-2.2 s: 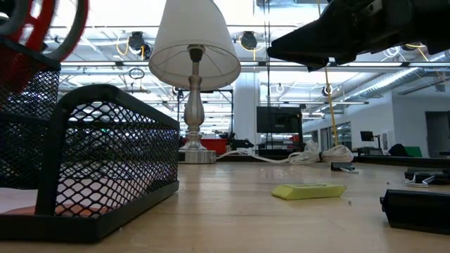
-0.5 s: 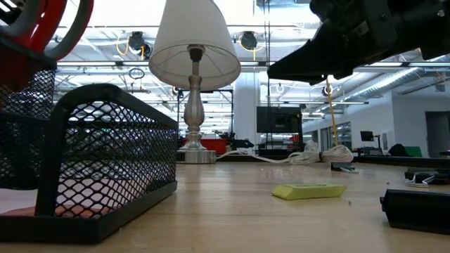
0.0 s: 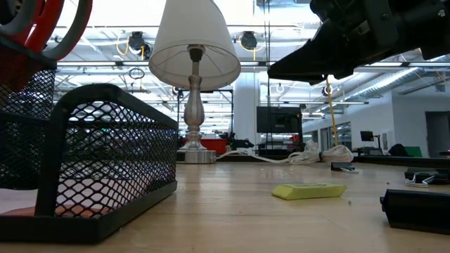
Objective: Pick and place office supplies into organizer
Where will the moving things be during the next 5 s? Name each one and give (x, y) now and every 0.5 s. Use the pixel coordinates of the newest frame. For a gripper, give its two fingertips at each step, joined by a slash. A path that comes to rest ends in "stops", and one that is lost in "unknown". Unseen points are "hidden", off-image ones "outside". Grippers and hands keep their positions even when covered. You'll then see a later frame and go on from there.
yellow eraser: (309, 191) (309, 191) (309, 191) (307, 191) (301, 189) (312, 179) (290, 115) (267, 61) (261, 46) (259, 44) (256, 41)
robot's left gripper: (8, 16)/outside outside outside outside outside outside outside (197, 13)/outside (226, 49)/(237, 16) (239, 49)/(250, 13) (243, 58)/(255, 23)
robot's right gripper: (271, 68)/(269, 72) (305, 103)/(298, 107) (345, 131)/(316, 138) (329, 195)/(297, 187) (347, 223)/(324, 214) (339, 208)/(327, 204) (288, 105)/(283, 103) (268, 47)/(267, 44) (266, 46)/(265, 43) (264, 48)/(263, 45) (262, 39)/(261, 36)

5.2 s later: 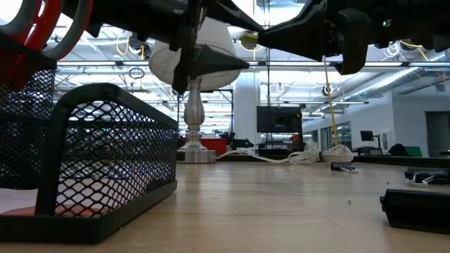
robot's left gripper: (248, 63)/(260, 29) (255, 47)/(261, 27) (257, 40)/(258, 37) (257, 31)/(257, 29) (252, 9)/(252, 6) outside outside outside outside outside outside
robot's right gripper: (260, 39)/(260, 37) (260, 41)/(260, 39) (260, 39)/(259, 37) (267, 37)/(264, 35) (288, 30)/(283, 29) (299, 35)/(297, 32) (288, 67)/(287, 62) (280, 76)/(281, 71) (280, 87)/(281, 82) (279, 81)/(281, 77) (278, 80)/(281, 78)

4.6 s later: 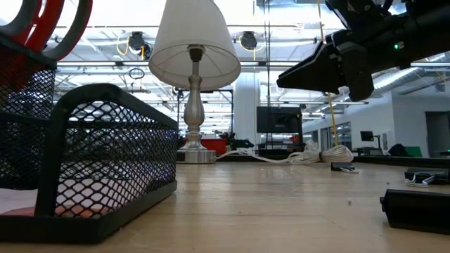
large black binder clip: (427, 178) (427, 178) (427, 178) (427, 178) (427, 178) (427, 178) (427, 178) (427, 178) (427, 178) (429, 178) (422, 170)
robot's right gripper: (279, 81)/(281, 77) (278, 80)/(281, 79) (296, 89)/(299, 88) (433, 103)/(396, 110) outside/(413, 131) outside/(408, 146) outside/(406, 165) outside/(397, 168) outside/(404, 192) outside/(421, 202) outside/(411, 178)

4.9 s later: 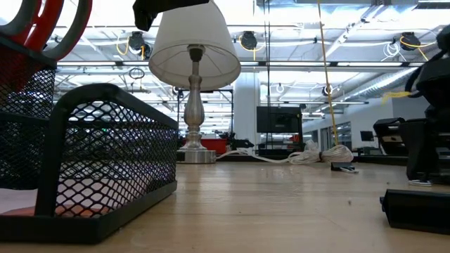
large black binder clip: (430, 177) (387, 139) (341, 94) (293, 42) (252, 12) (224, 14) (214, 13) (213, 7) (212, 8) (212, 8) (212, 2)
robot's left gripper: outside (208, 3)/outside (203, 8)/outside (201, 15)/outside (198, 13)/outside (198, 29)/outside (197, 30)/outside (199, 24)/outside (204, 13)/(205, 6) (203, 5)/(203, 3) outside
robot's right gripper: outside/(416, 184) (409, 152)/(379, 148) (322, 75)/(309, 70) (266, 28)/(264, 23) (256, 20)/(253, 19) (224, 24)/(225, 19) (213, 16)/(215, 11) (212, 10)/(214, 5) (212, 8)/(213, 4) (211, 12)/(213, 6) (221, 17)/(226, 7)

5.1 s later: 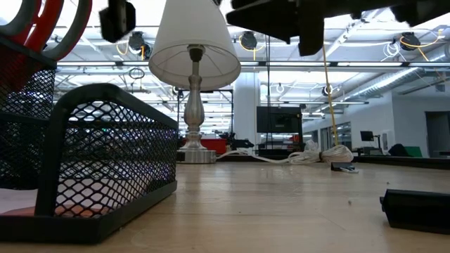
black mesh desk organizer: (74, 153) (74, 153) (74, 153) (74, 153) (74, 153) (74, 153) (74, 153) (74, 153) (74, 153) (74, 153) (96, 148)
robot's left gripper: outside outside outside outside outside outside outside outside outside outside (96, 28)/(93, 24)
robot's right gripper: (230, 18)/(235, 6) (260, 37)/(266, 22) (265, 69)/(275, 55) (305, 38)/(307, 40) (338, 91)/(337, 85) stops

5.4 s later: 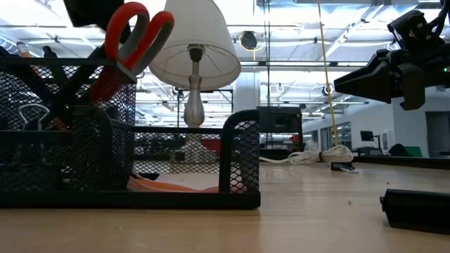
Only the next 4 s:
robot's left gripper: (129, 44)/(130, 39) outside outside outside outside (193, 60)/(198, 57) (180, 82)/(185, 80) (179, 129)/(186, 128) (170, 144)/(191, 143)

